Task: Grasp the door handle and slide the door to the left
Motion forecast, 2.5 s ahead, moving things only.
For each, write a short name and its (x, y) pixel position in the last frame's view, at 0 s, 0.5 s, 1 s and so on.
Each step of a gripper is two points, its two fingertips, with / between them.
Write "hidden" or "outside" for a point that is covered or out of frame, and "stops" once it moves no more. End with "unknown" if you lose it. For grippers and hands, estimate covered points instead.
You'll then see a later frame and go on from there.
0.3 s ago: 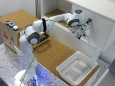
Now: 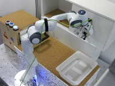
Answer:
gripper: (89, 34)/(83, 31) (88, 31)/(82, 28) (88, 30)/(82, 27) (88, 30)/(82, 27) (87, 29)/(85, 28) (87, 29)/(85, 29)

